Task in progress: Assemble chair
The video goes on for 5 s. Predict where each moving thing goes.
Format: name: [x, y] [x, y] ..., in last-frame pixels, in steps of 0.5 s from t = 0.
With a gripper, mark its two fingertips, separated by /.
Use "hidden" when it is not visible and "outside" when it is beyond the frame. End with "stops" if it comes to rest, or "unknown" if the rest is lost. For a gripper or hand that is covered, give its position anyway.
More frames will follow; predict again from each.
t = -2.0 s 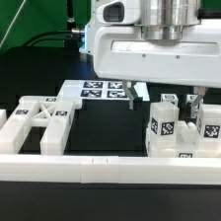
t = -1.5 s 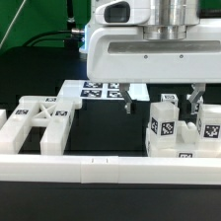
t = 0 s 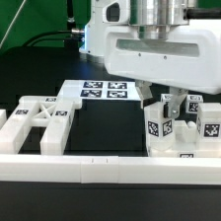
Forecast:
white chair seat: [185, 143] [184, 145] [182, 145] [182, 145] [182, 145] [182, 145] [183, 145] [184, 145] [184, 144] [182, 146] [181, 146]
gripper: [152, 111]/[167, 115] [156, 111]/[165, 116] [148, 107]/[180, 116] [144, 108]/[187, 114] [141, 110]/[188, 111] [138, 114]/[184, 113] [151, 114]/[171, 114] [152, 112]/[171, 115] [150, 112]/[164, 116] [140, 109]/[178, 117] [135, 110]/[182, 115]

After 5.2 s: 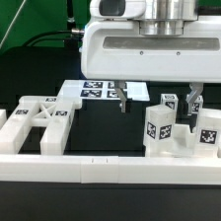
white chair leg: [160, 129] [160, 129] [159, 129] [158, 129] [155, 127] [152, 126] [150, 124] [148, 124] stops
white chair seat: [181, 146] [181, 146] [181, 146] [180, 145] [178, 145] [175, 144] [172, 143] [170, 142] stops
gripper: [132, 111]/[180, 113] [137, 114]/[180, 112] [146, 115]/[171, 114] [149, 114]/[170, 115] [145, 110]/[165, 113] [137, 106]/[160, 112] [129, 79]/[174, 84] [129, 80]/[174, 85] [123, 91]/[166, 94] [133, 104]/[175, 108] [128, 120]/[168, 126]

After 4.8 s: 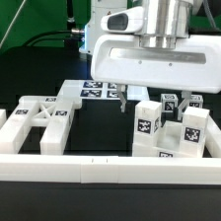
white chair leg: [148, 124] [148, 124] [148, 125] [133, 124] [130, 115] [120, 79] [118, 95] [116, 111] [114, 125] [112, 128] [110, 132]
white chair seat: [170, 142] [170, 142] [169, 142] [155, 142] [152, 133] [144, 99] [142, 103] [141, 107] [139, 109] [137, 108] [134, 107]
gripper: [131, 115]/[172, 120] [125, 126]/[164, 132] [121, 133]/[159, 140] [133, 135]/[148, 138] [129, 124]/[144, 127] [122, 91]/[137, 92] [126, 90]/[141, 91] [118, 88]/[133, 89] [116, 88]/[131, 89] [107, 91]/[131, 93] [91, 94]/[128, 99]

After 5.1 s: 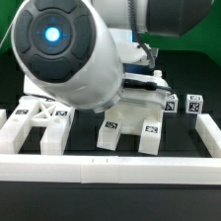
white chair leg: [110, 132] [104, 133] [102, 133] stops
white chair seat: [134, 107] [126, 106] [123, 105] stops
white chair back with cross brace: [40, 124] [40, 124] [40, 124] [40, 124] [40, 124] [40, 124] [40, 124] [40, 124] [39, 124] [38, 114] [40, 96]
gripper: [88, 95]/[125, 99] [74, 95]/[111, 100] [73, 103]/[113, 108] [37, 106]/[81, 106] [29, 114]/[72, 115] [33, 127]/[74, 129] [35, 136]/[76, 138] [34, 141]/[75, 143] [42, 141]/[67, 143] [43, 137]/[61, 138] [43, 102]/[62, 102]

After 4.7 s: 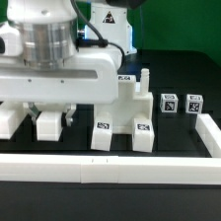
white chair leg: [102, 133] [102, 133] [102, 133] [102, 133] [102, 133] [104, 133] [106, 133] stops
white chair seat: [123, 105] [123, 105] [123, 105] [123, 105] [124, 105] [125, 105] [129, 106] [129, 106] stops
white chair back with cross brace: [37, 107] [42, 89] [47, 72] [55, 56] [88, 60] [108, 61] [109, 59] [117, 60] [127, 60] [131, 62] [131, 65]
gripper: [43, 126]/[61, 127] [51, 88]/[70, 88] [59, 83]/[78, 83] [70, 65]/[89, 65] [121, 61]/[141, 61] [127, 73]/[146, 74] [122, 66]/[142, 66] [145, 65]/[165, 66] [143, 67]/[162, 68] [144, 69]/[163, 70] [144, 72]/[162, 73]

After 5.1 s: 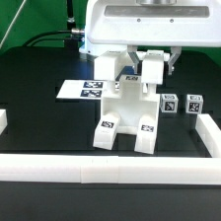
white chair leg: [106, 132] [105, 130] [104, 130] [103, 132] [101, 131] stops
white chair seat: [130, 105] [129, 105] [127, 104] [127, 105] stops
white chair back with cross brace: [131, 66] [129, 76] [127, 84] [127, 86] stops
gripper: [144, 72]/[162, 73] [142, 85]/[160, 86] [139, 97]/[157, 98] [139, 98]/[157, 100] [122, 97]/[162, 101] [119, 85]/[162, 87] [137, 49]/[180, 50] [151, 48]/[193, 49] [175, 47]/[213, 48] [178, 49]/[215, 50] [178, 56]/[213, 57]

